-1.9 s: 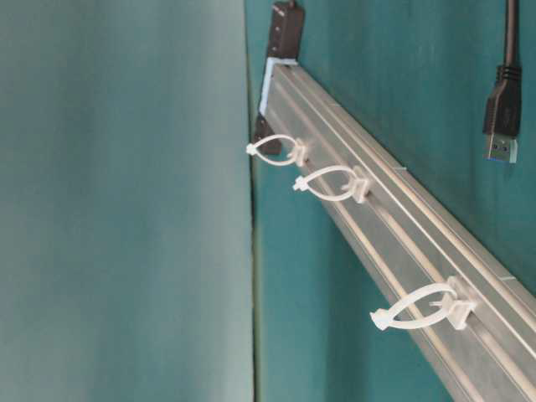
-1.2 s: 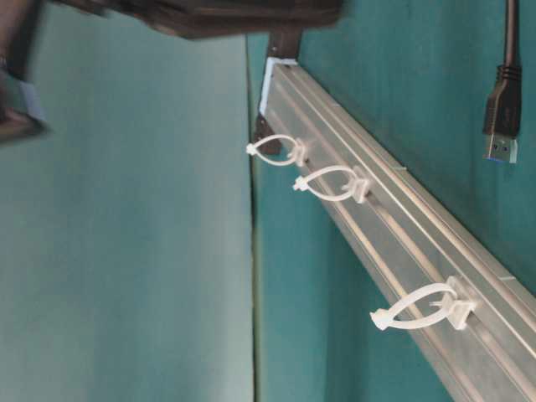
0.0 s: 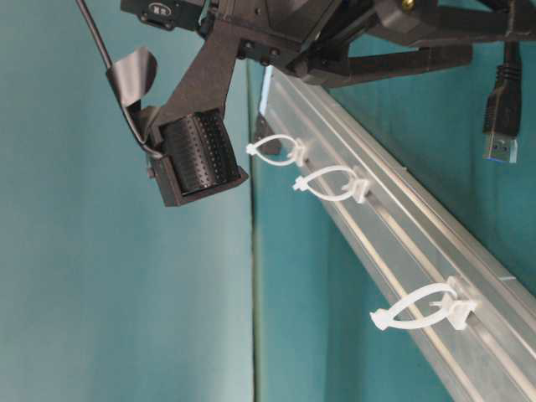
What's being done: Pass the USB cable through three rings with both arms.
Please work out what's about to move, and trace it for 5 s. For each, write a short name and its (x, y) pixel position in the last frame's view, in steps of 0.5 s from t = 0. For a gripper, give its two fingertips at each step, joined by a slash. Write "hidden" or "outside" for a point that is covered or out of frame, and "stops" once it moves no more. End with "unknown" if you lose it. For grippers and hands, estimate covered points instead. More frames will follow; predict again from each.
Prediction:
black USB cable: (506, 92) (506, 92) (508, 92) (511, 92) (512, 67) (343, 44) (193, 38) (151, 38) (176, 54) (211, 71) (226, 77)
right gripper: (471, 55)/(534, 29) (476, 58)/(528, 34) (503, 53)/(533, 36) (524, 46)/(534, 38) (515, 21)/(528, 17) (339, 0)/(350, 0) (188, 0)/(197, 0) (148, 15)/(155, 11) (178, 55)/(182, 46) (221, 90)/(225, 81) (238, 98)/(241, 90)

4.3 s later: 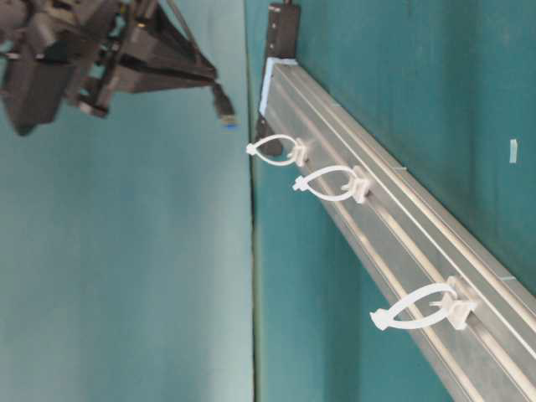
black USB cable: (206, 69) (218, 75) (233, 81) (240, 90) (245, 99) (249, 107) (252, 112) stops
right gripper: (213, 82)/(217, 74) (231, 97)/(235, 89) (245, 102)/(249, 94) (254, 114)/(258, 106) (261, 124)/(264, 116) (265, 132)/(267, 123) (267, 136)/(270, 127) stops
left gripper: outside outside outside outside outside (158, 292)/(164, 308) (191, 259)/(194, 279) (250, 200)/(247, 228) (290, 160)/(284, 194) (297, 147)/(290, 182) (300, 152)/(295, 168)

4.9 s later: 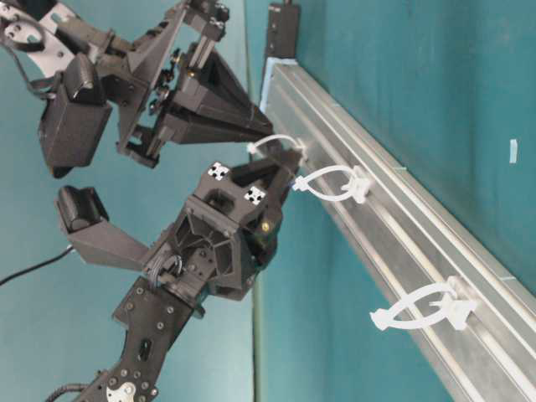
black USB cable: (253, 115) (254, 115) (256, 116) (259, 125) (261, 132) (261, 134) (263, 134) (265, 128) (266, 122) (272, 115) (285, 113)
right gripper: (270, 137)/(273, 129) (271, 136)/(275, 127) (268, 138)/(281, 119) (246, 147)/(281, 111) (237, 163)/(278, 137) (250, 180)/(291, 151) (275, 168)/(281, 159) (281, 158)/(288, 149) (287, 149)/(294, 140) (294, 146)/(303, 137) (308, 146)/(318, 136)
left gripper: (300, 152)/(295, 168) (299, 152)/(294, 168) (300, 157)/(295, 172) (297, 173)/(295, 188) (291, 182)/(293, 196) (289, 184)/(291, 198) (291, 187)/(294, 200) (288, 204)/(289, 227) (283, 223)/(283, 256) (172, 365)/(195, 374) (154, 395)/(178, 396)

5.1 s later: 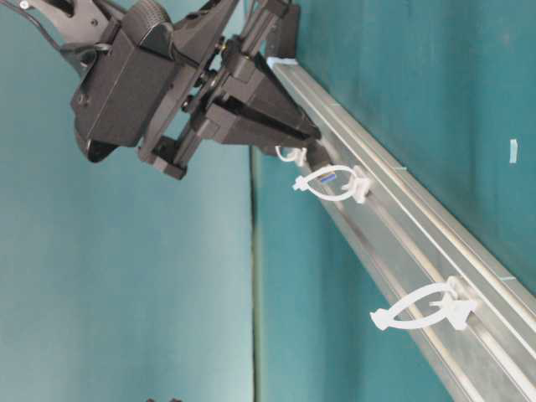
black USB cable: (287, 113) (293, 122) (297, 143) (297, 145) (297, 147) (296, 147) (297, 147) (297, 149) (301, 148) (306, 170) (305, 177)
right gripper: (311, 146)/(320, 136) (318, 152)/(328, 143) (322, 175)/(333, 165) (323, 179)/(334, 170) (323, 182)/(334, 173) (322, 182)/(333, 173) (322, 181)/(333, 173) (320, 180)/(331, 171) (310, 189)/(346, 145) (286, 192)/(333, 142) (279, 214)/(330, 162)
left gripper: (151, 400)/(176, 400) (151, 400)/(176, 400) (171, 380)/(196, 386) (252, 293)/(269, 315) (318, 218)/(327, 254) (346, 185)/(349, 224) (349, 187)/(351, 219) (349, 190)/(350, 219) (351, 190)/(356, 212) (358, 236)/(364, 253) (332, 252)/(339, 267)

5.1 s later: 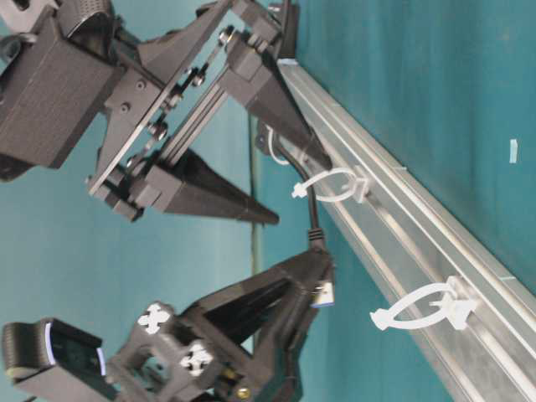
black USB cable: (305, 177) (303, 181) (303, 181) (305, 184) (306, 186) (311, 174) (319, 181) (328, 188) (336, 193) (346, 204) (352, 220)
right gripper: (278, 219)/(331, 167) (276, 241)/(332, 195) (321, 226)/(333, 219) (326, 231)/(336, 224) (327, 233)/(337, 226) (339, 216)/(349, 207) (355, 225)/(366, 216) (371, 235)/(383, 226) (383, 242)/(395, 233) (396, 257)/(408, 248) (404, 280)/(415, 269)
left gripper: (325, 253)/(332, 268) (312, 255)/(318, 270) (312, 256)/(318, 270) (317, 262)/(322, 277) (317, 271)/(322, 285) (306, 285)/(327, 318) outside outside (279, 400)/(322, 400) (296, 381)/(344, 395) (324, 371)/(366, 389)

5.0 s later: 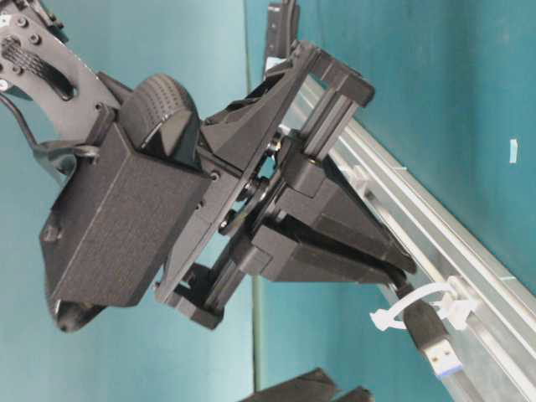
black USB cable: (352, 220) (356, 228) (356, 228) (356, 228) (356, 227) (357, 229) (356, 229) (363, 223) (358, 226) (346, 216) (342, 206)
right gripper: (404, 280)/(415, 269) (409, 289)/(420, 279) (410, 290)/(422, 280) (410, 290)/(421, 280) (409, 290)/(421, 280) (403, 296)/(421, 279) (382, 309)/(433, 254) (352, 290)/(412, 225) (332, 273)/(390, 213) (301, 263)/(358, 208) (282, 238)/(336, 188)
left gripper: (324, 371)/(366, 389) (393, 365)/(430, 387) (429, 326)/(453, 355) (445, 318)/(467, 349) (463, 333)/(471, 351) (465, 336)/(473, 353) (459, 334)/(467, 352) (443, 364)/(453, 381) (440, 394)/(450, 400) outside outside

